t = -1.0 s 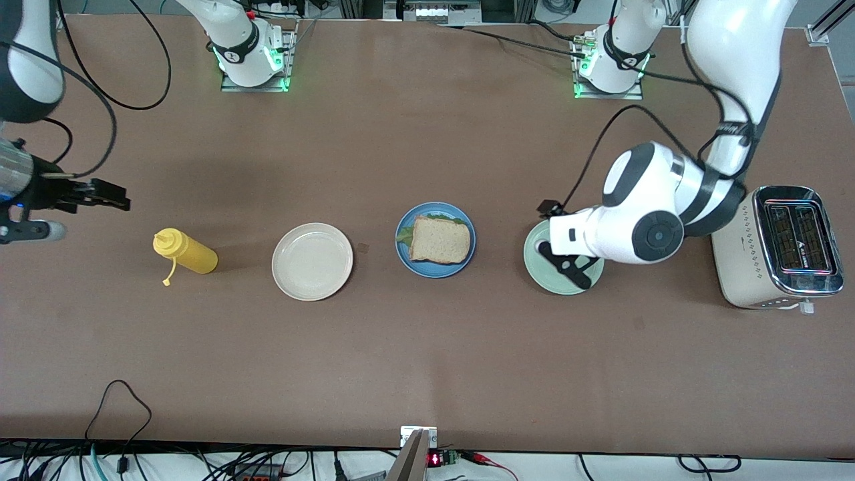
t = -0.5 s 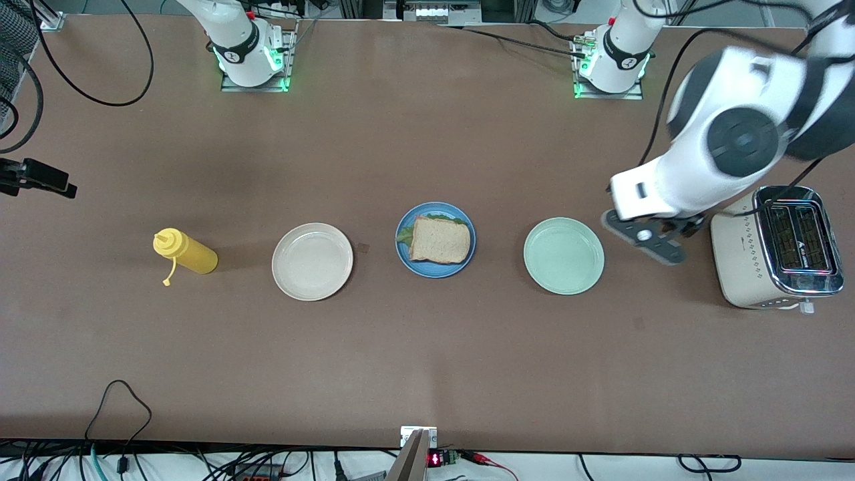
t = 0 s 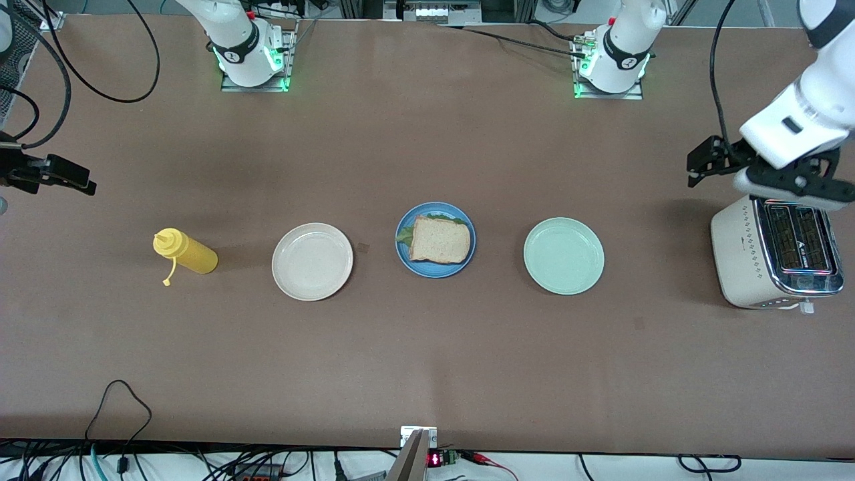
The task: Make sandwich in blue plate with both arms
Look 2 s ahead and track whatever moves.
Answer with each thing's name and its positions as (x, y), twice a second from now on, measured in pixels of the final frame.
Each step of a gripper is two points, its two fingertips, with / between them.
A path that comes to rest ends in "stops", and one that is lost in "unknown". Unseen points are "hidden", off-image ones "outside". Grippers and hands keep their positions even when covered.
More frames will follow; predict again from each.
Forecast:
robot's left gripper: (691, 182)/(747, 194) (704, 157)/(758, 165) (710, 164)/(765, 173) stops
robot's right gripper: (39, 189)/(91, 190) (46, 164)/(97, 167) (53, 160)/(103, 163) stops

